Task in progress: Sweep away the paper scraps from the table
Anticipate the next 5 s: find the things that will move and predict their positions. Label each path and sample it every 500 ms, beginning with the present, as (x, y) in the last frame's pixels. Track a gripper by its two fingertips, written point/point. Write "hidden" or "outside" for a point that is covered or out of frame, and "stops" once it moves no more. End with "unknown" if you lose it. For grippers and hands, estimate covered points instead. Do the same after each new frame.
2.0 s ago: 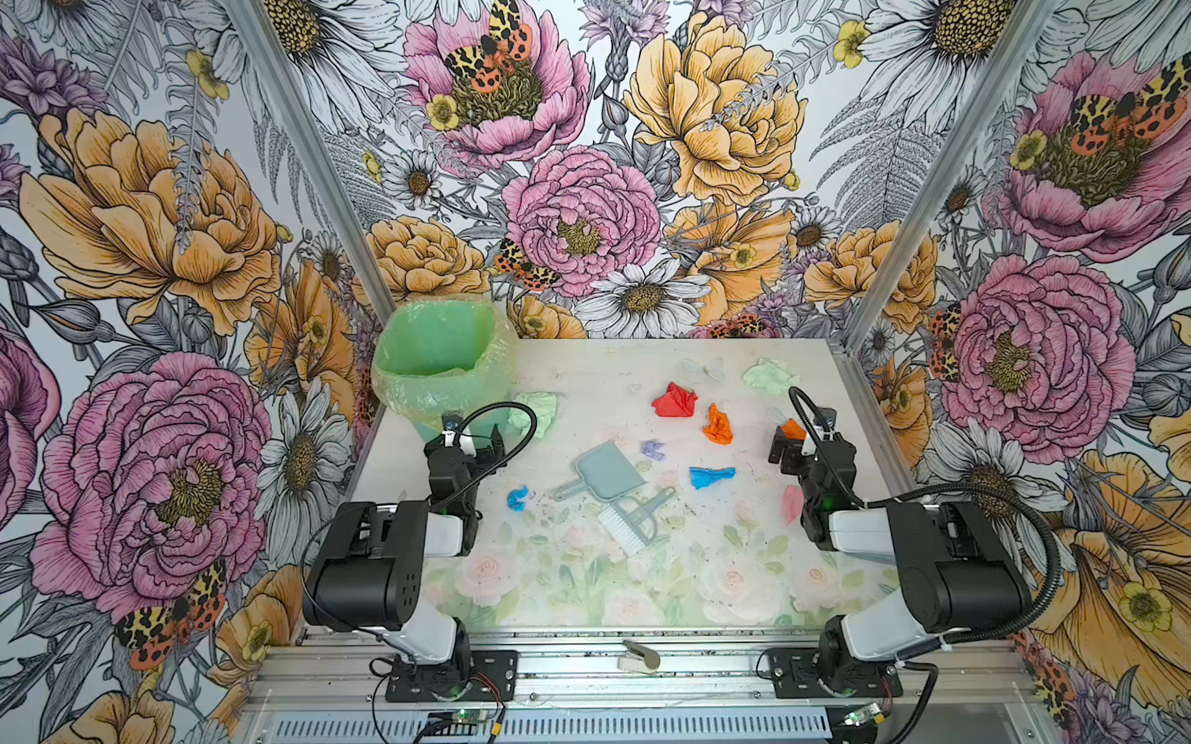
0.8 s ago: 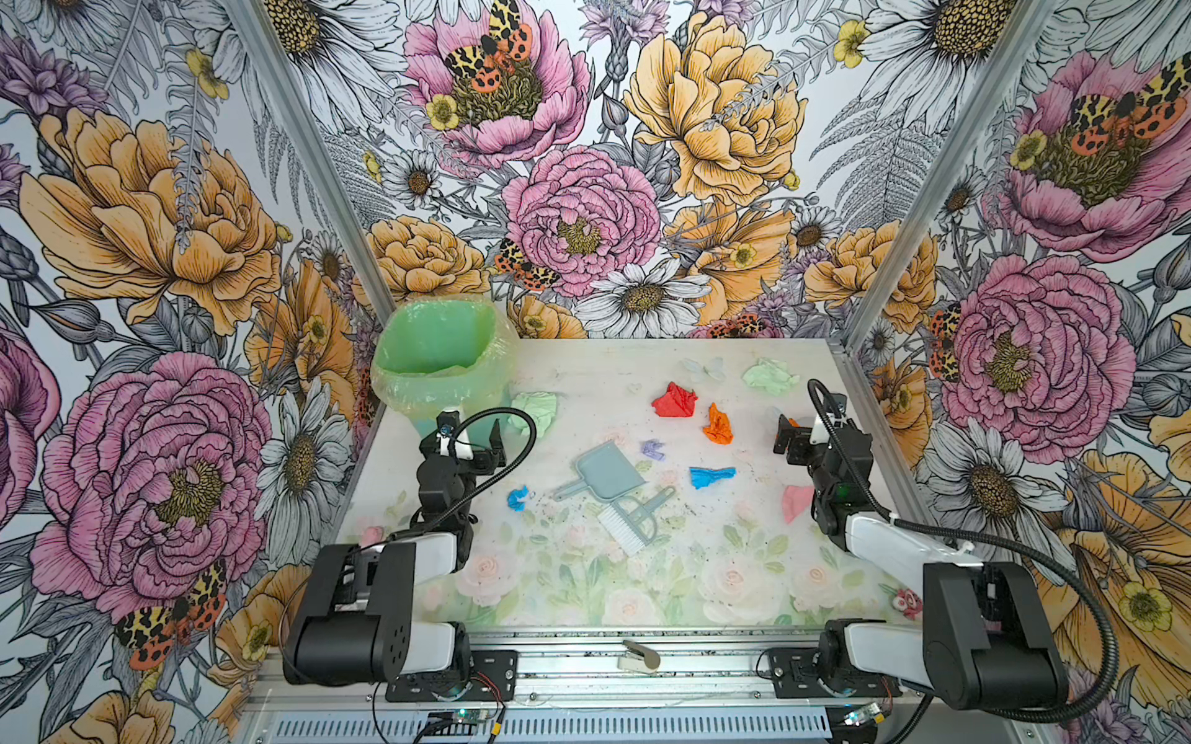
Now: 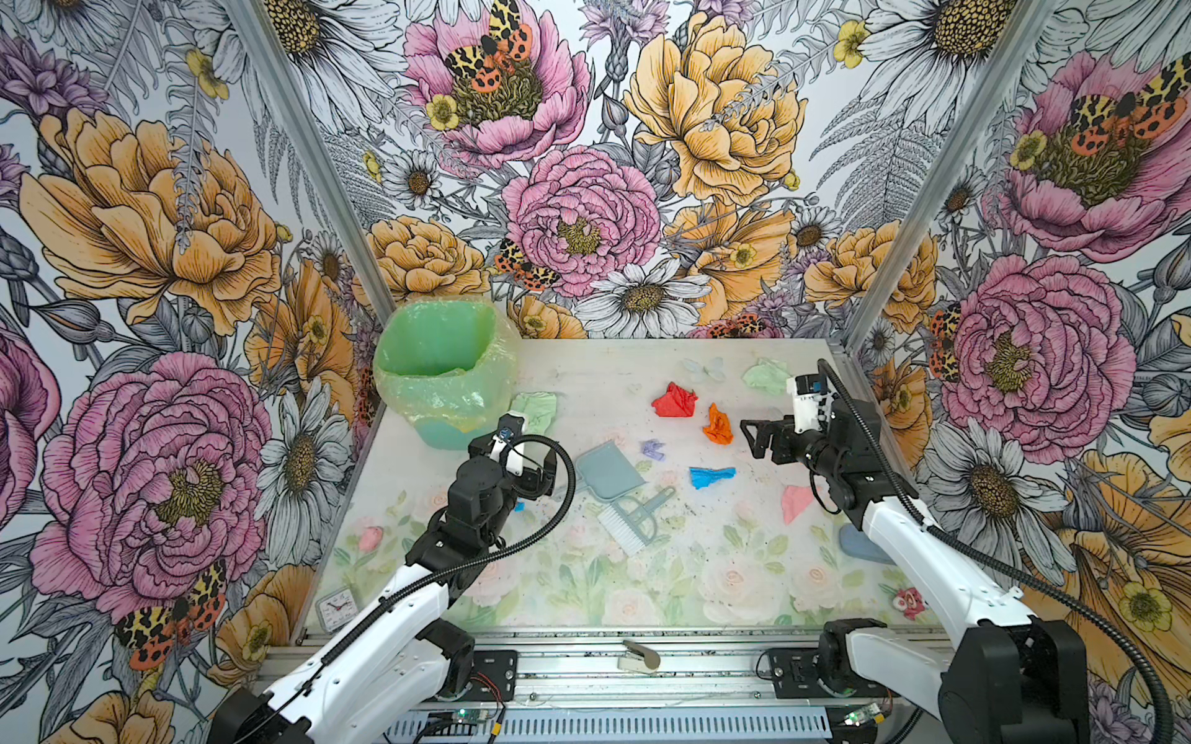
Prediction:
robot's left gripper: (505, 432)/(555, 445) (524, 457)/(572, 474) (551, 468)/(596, 489) (602, 473)/(640, 505) (627, 484)/(662, 520) (623, 495)/(657, 530) (618, 496)/(651, 530) (625, 500)/(652, 528) stops
robot's right gripper: (742, 424)/(783, 419) (727, 436)/(766, 431) (710, 449)/(747, 441) (702, 457)/(738, 447) (702, 457)/(739, 447) (702, 457)/(740, 448) (703, 460)/(741, 451) stops

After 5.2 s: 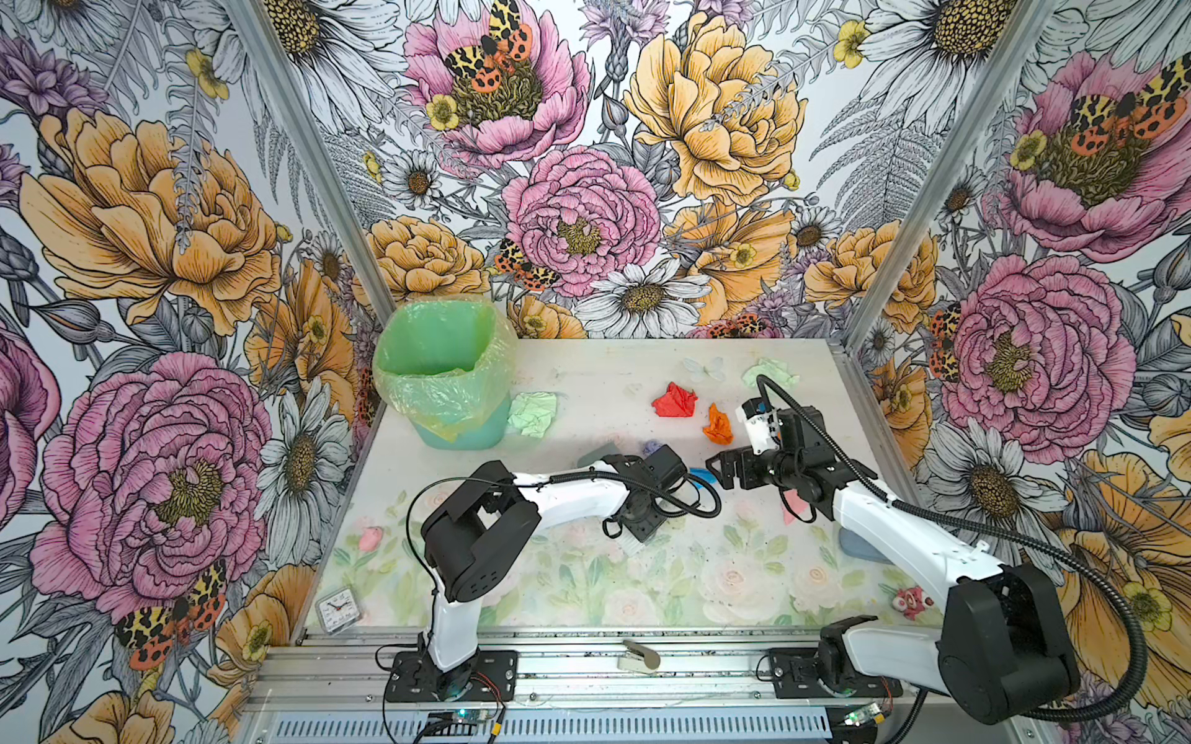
robot's right gripper: (707, 464)/(746, 456) (707, 465)/(746, 457) (708, 465)/(747, 457) (708, 465)/(747, 457) (708, 465)/(747, 457) (708, 465)/(747, 457) (708, 465)/(747, 457) (708, 466)/(747, 457) (700, 472)/(734, 460) (691, 479)/(719, 465) (684, 481)/(699, 464)

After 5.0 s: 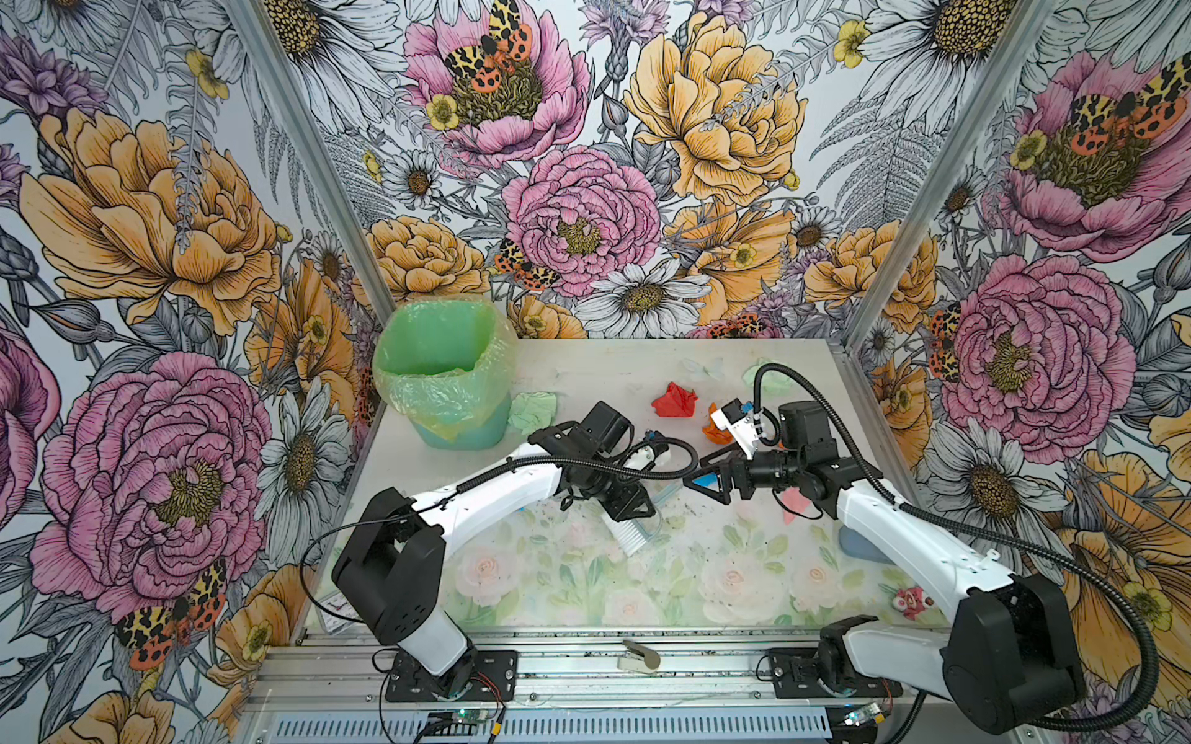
robot's right gripper: (684, 481)/(700, 464) (683, 476)/(692, 454) (675, 482)/(682, 458) (658, 491)/(661, 466) (651, 493)/(653, 475) (650, 491)/(651, 476) (653, 492)/(654, 478) stops

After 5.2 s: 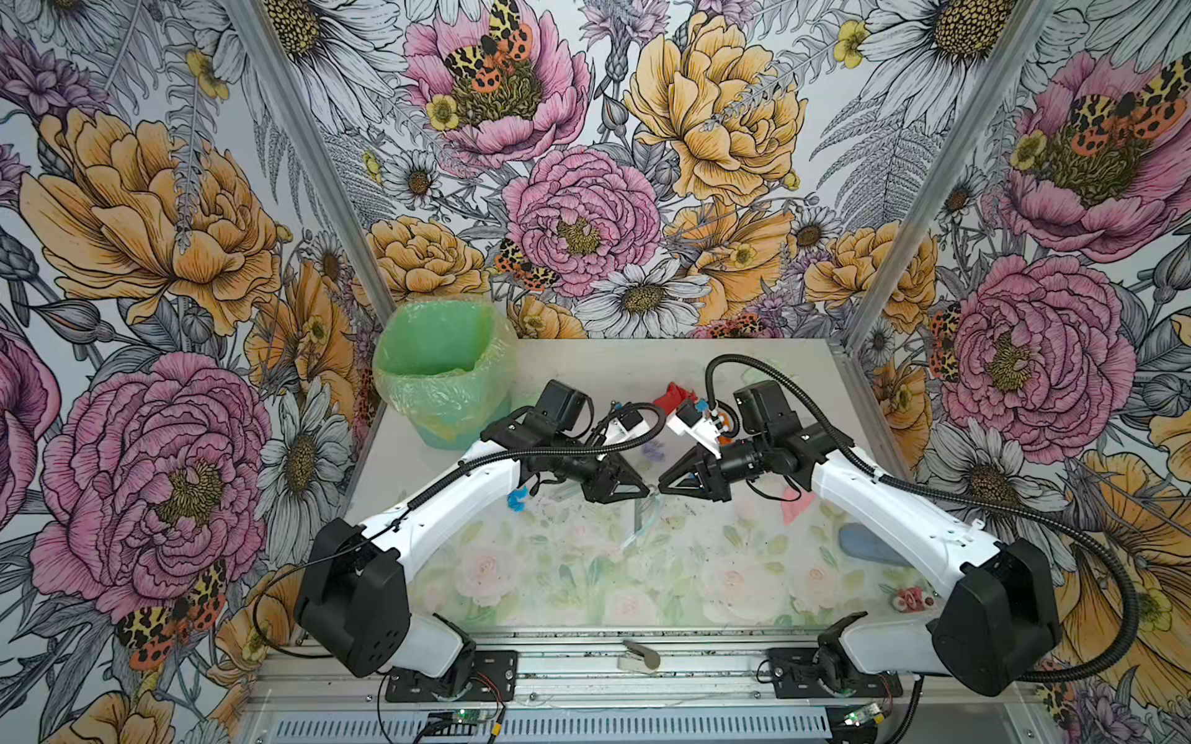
small grey-green hand brush: (644, 513) (649, 510) (678, 482) (696, 466) stops
robot's left gripper: (640, 482)/(647, 493) (598, 456)/(629, 480) (552, 470)/(593, 486) (545, 476)/(587, 490) (550, 473)/(590, 487) (559, 481)/(596, 493) (563, 477)/(600, 489) (564, 481)/(601, 492) (575, 487)/(611, 499) (584, 498)/(623, 510) (580, 499)/(622, 506)
robot's right gripper: (660, 489)/(660, 483) (661, 488)/(663, 483) (690, 462)/(697, 458) (713, 446)/(721, 444) (703, 444)/(711, 442) (695, 445)/(704, 444) (697, 446)/(705, 444) stops

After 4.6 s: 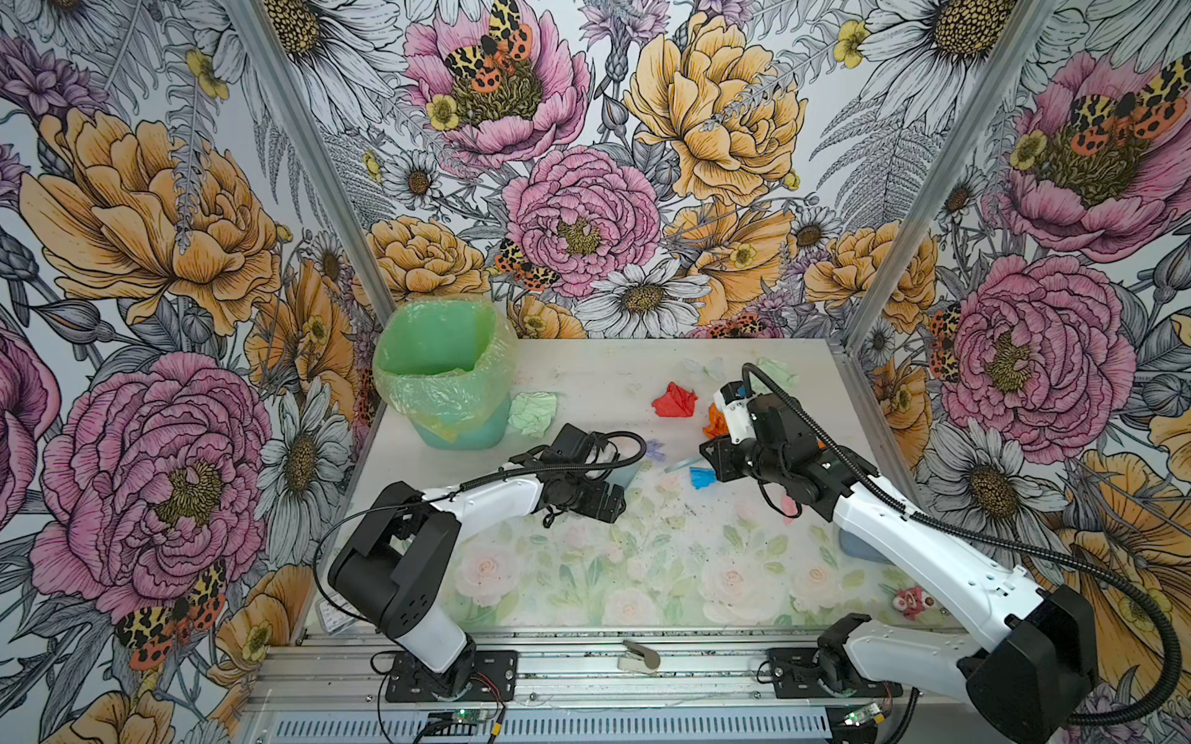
small grey-green hand brush: (690, 465) (692, 467) (692, 466) (691, 465) (694, 469) (694, 471) (694, 471) (697, 456) (677, 409) (632, 363) (592, 368)
grey-green dustpan: (603, 474) (601, 474) (600, 474) (599, 474) (599, 474) (599, 474) (599, 474) (599, 473) (597, 472) (587, 479) (569, 491)
robot's left gripper: (584, 497)/(623, 508) (580, 500)/(623, 507) (571, 500)/(613, 506) (572, 501)/(608, 509) (578, 499)/(602, 505) (584, 502)/(597, 505) (589, 502)/(597, 504) (590, 500)/(597, 503) (589, 505)/(597, 507) (585, 512)/(593, 514) (573, 526)/(582, 527)
robot's right gripper: (702, 449)/(710, 447) (704, 452)/(712, 450) (704, 451)/(713, 449) (702, 450)/(710, 448) (704, 454)/(712, 453) (705, 455)/(713, 453) (705, 455)/(713, 453) (708, 448)/(716, 447) (699, 403)/(708, 404) (640, 351)/(648, 350) (599, 360)/(604, 358)

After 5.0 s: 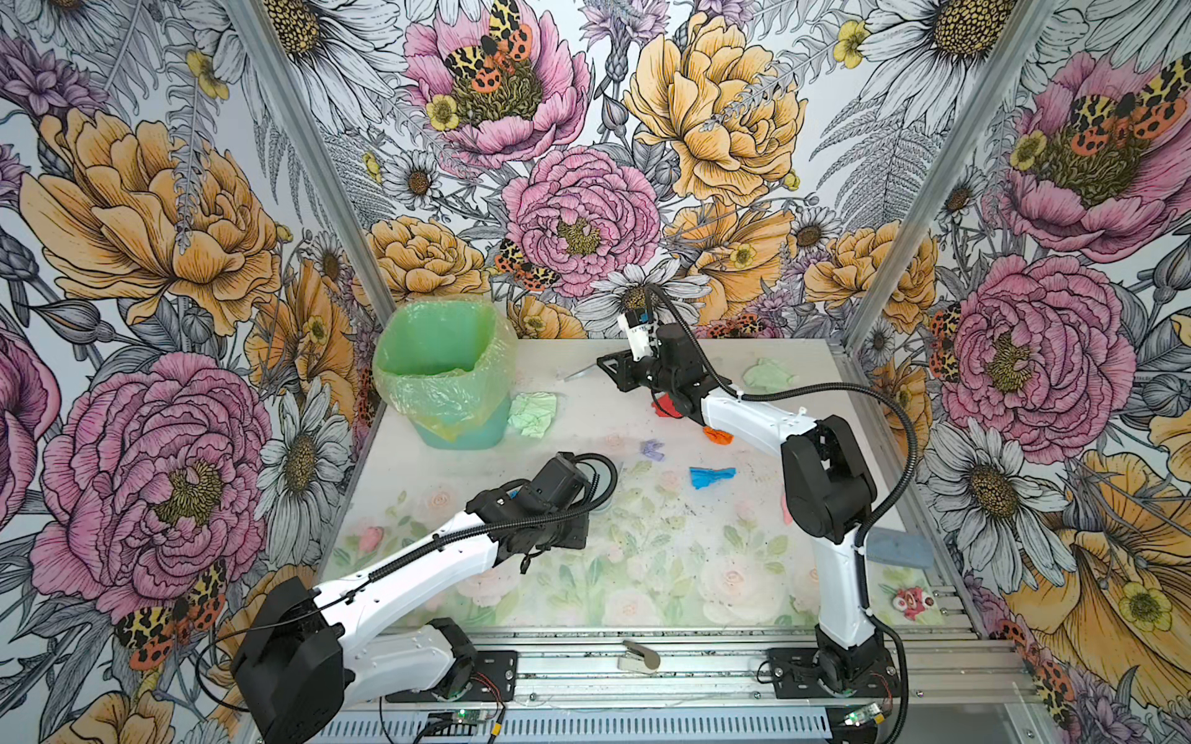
small grey-green hand brush: (592, 368) (562, 394) (558, 405) (587, 412) (616, 418) (610, 370) (600, 407) (600, 440) (603, 467) (607, 473) (625, 446)
light green paper scrap: (532, 413) (532, 413) (532, 413) (561, 416) (590, 418) (588, 418) (583, 425) (581, 449) hidden hidden hidden
robot's right gripper: (599, 360)/(604, 358) (568, 383)/(573, 381) (564, 396)/(570, 394) (592, 413)/(598, 411) (626, 410)/(633, 407) (618, 363)/(626, 362) (607, 398)/(614, 396) (615, 424)/(622, 421) (610, 459)/(617, 455) (613, 461)/(620, 456) (626, 448)/(633, 443)

